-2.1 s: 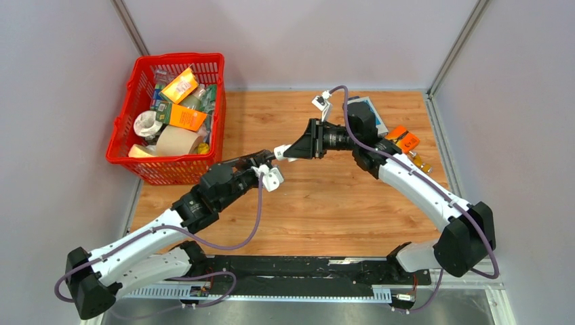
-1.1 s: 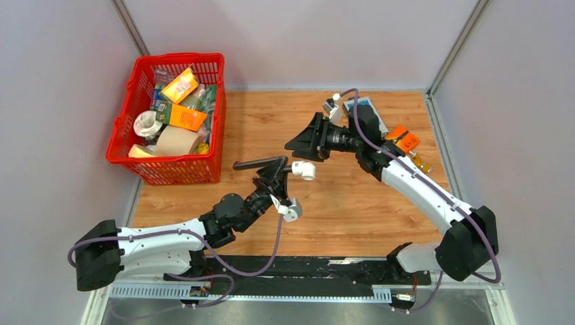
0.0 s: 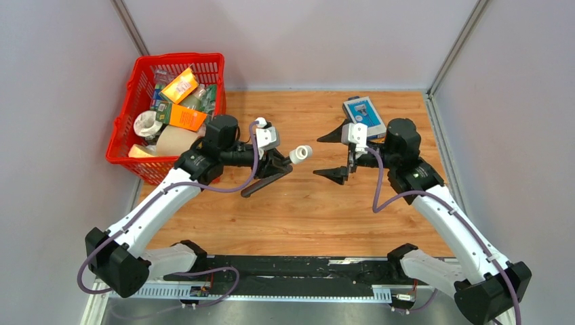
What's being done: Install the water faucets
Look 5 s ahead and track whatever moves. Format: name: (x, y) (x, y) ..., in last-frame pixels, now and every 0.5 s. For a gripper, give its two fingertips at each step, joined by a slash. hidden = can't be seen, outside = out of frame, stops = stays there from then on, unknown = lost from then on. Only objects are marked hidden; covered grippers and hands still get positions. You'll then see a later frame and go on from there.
dark metal faucet: (268, 178) (266, 184) (265, 183) (263, 173) (257, 174) (265, 178) (275, 193) (273, 193) (267, 185) (261, 177) (258, 174)
white elbow pipe fitting: (300, 154) (299, 162) (299, 161) (290, 158) (294, 160) (298, 154) (315, 173) (314, 175) (306, 168) (301, 164) (296, 158)
robot's left gripper: (286, 161)/(288, 170) (286, 170)/(287, 179) (286, 168)/(288, 178) (275, 161)/(280, 169) (276, 160)/(281, 167) (288, 168)/(291, 178) (299, 180)/(299, 190) (299, 181)/(298, 191) (292, 171)/(294, 181) (280, 162)/(283, 169) (275, 155)/(280, 163)
robot's right gripper: (313, 171)/(316, 140) (300, 176)/(298, 149) (296, 167)/(296, 156) (285, 157)/(290, 155) (286, 150)/(295, 149) (313, 176)/(318, 143) (314, 191)/(312, 159) (310, 190)/(306, 166) (301, 177)/(301, 166) (288, 165)/(293, 165) (293, 153)/(301, 143)

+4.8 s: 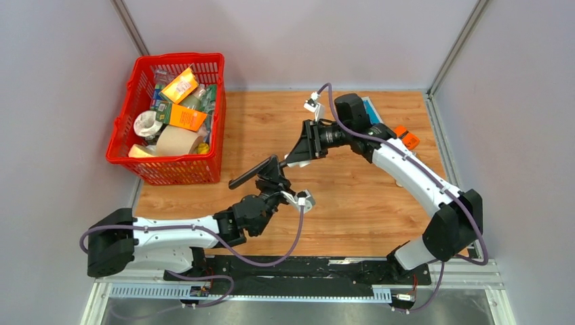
dark metal faucet: (257, 172) (261, 178) (271, 192) (271, 194) (268, 191) (260, 176) (265, 167) (268, 185) (271, 192) (270, 185) (266, 172)
white elbow pipe fitting: (297, 161) (295, 154) (309, 167) (309, 170) (303, 165) (293, 160) (296, 147) (304, 159) (309, 168) (304, 165) (295, 156)
robot's left gripper: (277, 158)/(281, 165) (278, 156)/(282, 166) (294, 173)/(294, 183) (296, 178)/(295, 187) (289, 169)/(291, 179) (279, 162)/(283, 169) (280, 149)/(285, 159) (291, 170)/(292, 179) (297, 176)/(296, 185) (293, 169)/(294, 178) (280, 163)/(283, 171)
robot's right gripper: (288, 158)/(292, 158) (313, 168)/(319, 136) (317, 185)/(317, 149) (306, 185)/(302, 162) (295, 170)/(296, 158) (286, 162)/(293, 162) (302, 142)/(315, 127) (316, 185)/(319, 150) (310, 187)/(309, 158) (300, 172)/(300, 161) (287, 162)/(291, 163)

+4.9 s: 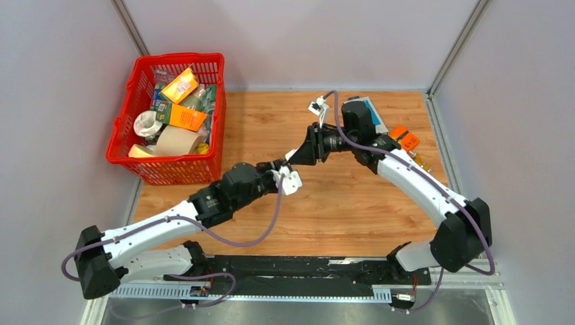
dark metal faucet: (265, 172) (267, 172) (270, 181) (275, 195) (274, 198) (267, 190) (261, 181) (264, 182) (268, 191) (268, 199) (261, 194)
white elbow pipe fitting: (294, 155) (297, 158) (302, 163) (309, 169) (312, 173) (301, 161) (297, 163) (298, 158) (303, 162) (305, 173) (293, 169)
robot's left gripper: (283, 161)/(287, 170) (280, 160)/(284, 167) (285, 166)/(288, 176) (296, 175)/(296, 185) (299, 180)/(298, 189) (293, 173)/(295, 183) (284, 167)/(286, 174) (288, 163)/(292, 172) (289, 164)/(291, 174) (292, 181)/(291, 191) (286, 177)/(286, 188)
robot's right gripper: (289, 160)/(293, 157) (289, 159)/(294, 160) (307, 161)/(316, 134) (314, 190)/(315, 156) (306, 187)/(305, 160) (297, 172)/(297, 160) (286, 162)/(292, 161) (294, 147)/(308, 130) (308, 178)/(313, 144) (302, 189)/(300, 156) (296, 179)/(294, 168)

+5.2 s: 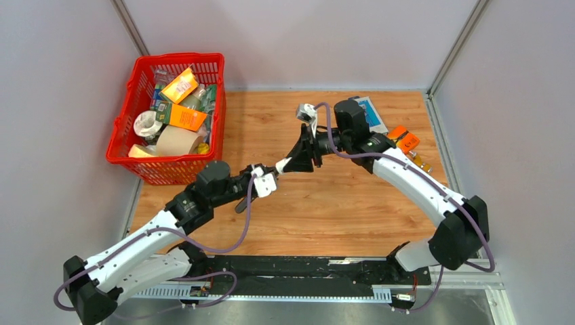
dark metal faucet: (256, 189) (251, 185) (262, 187) (271, 202) (271, 207) (265, 204) (257, 196) (261, 194) (269, 200) (269, 200) (255, 181)
white elbow pipe fitting: (285, 164) (283, 169) (294, 168) (303, 178) (304, 182) (297, 177) (286, 172) (292, 170) (299, 174) (299, 173) (287, 164)
robot's left gripper: (275, 169)/(278, 178) (267, 168)/(271, 175) (281, 168)/(284, 178) (293, 181)/(292, 191) (293, 187)/(292, 196) (288, 182)/(288, 192) (273, 179)/(275, 189) (281, 176)/(283, 186) (289, 179)/(290, 189) (288, 179)/(289, 189) (272, 161)/(276, 170)
robot's right gripper: (285, 167)/(285, 161) (278, 165)/(282, 164) (308, 182)/(312, 149) (310, 192)/(309, 159) (301, 196)/(295, 167) (291, 184)/(289, 171) (275, 174)/(280, 173) (287, 164)/(297, 145) (309, 190)/(308, 155) (297, 188)/(294, 164) (285, 173)/(287, 160)

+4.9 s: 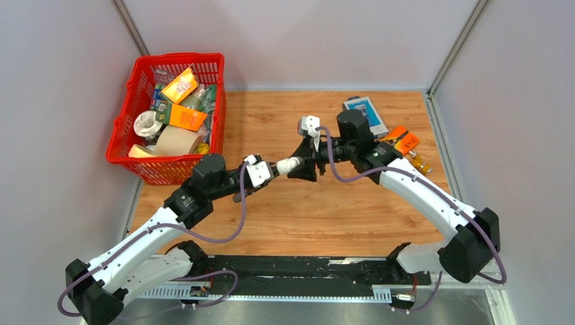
dark metal faucet: (255, 182) (252, 169) (259, 180) (275, 199) (271, 202) (261, 177) (251, 177) (264, 179) (266, 191) (268, 199) (264, 191)
white elbow pipe fitting: (288, 165) (276, 157) (287, 157) (303, 174) (301, 178) (287, 160) (285, 162) (295, 164) (300, 164) (307, 172) (301, 168)
robot's left gripper: (275, 164)/(278, 173) (259, 157)/(265, 165) (273, 161)/(277, 170) (293, 180)/(292, 190) (293, 186)/(291, 196) (277, 163)/(281, 173) (273, 164)/(274, 170) (281, 165)/(284, 173) (286, 169)/(288, 179) (295, 180)/(294, 190) (290, 173)/(290, 183)
robot's right gripper: (287, 175)/(288, 162) (272, 163)/(279, 163) (290, 167)/(300, 142) (308, 193)/(308, 158) (301, 190)/(297, 170) (283, 165)/(287, 154) (279, 164)/(287, 165) (289, 151)/(300, 134) (308, 189)/(312, 156) (303, 190)/(304, 156) (297, 185)/(296, 162)

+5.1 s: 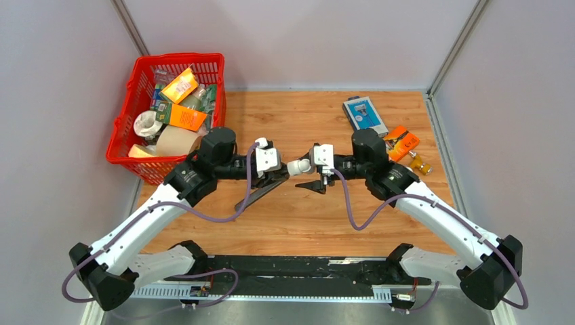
dark metal faucet: (262, 189) (266, 171) (257, 158) (259, 164) (264, 170) (269, 178) (273, 190) (272, 196) (270, 194) (272, 197) (270, 199)
white elbow pipe fitting: (299, 166) (302, 160) (289, 142) (291, 145) (296, 146) (298, 147) (300, 154) (301, 162) (296, 156) (300, 157) (299, 160)
robot's left gripper: (287, 168)/(288, 178) (285, 152)/(289, 162) (274, 140)/(280, 148) (273, 146)/(279, 154) (279, 146)/(285, 155) (284, 154)/(289, 163) (284, 165)/(287, 175) (288, 170)/(291, 179) (288, 168)/(290, 177) (291, 169)/(293, 177) (290, 176)/(290, 184)
robot's right gripper: (295, 185)/(294, 164) (293, 187)/(294, 160) (291, 185)/(295, 159) (295, 184)/(299, 153) (296, 185)/(300, 153) (297, 182)/(303, 149) (292, 183)/(295, 150) (297, 176)/(302, 143) (305, 189)/(306, 155) (304, 195)/(302, 163) (303, 193)/(300, 160)

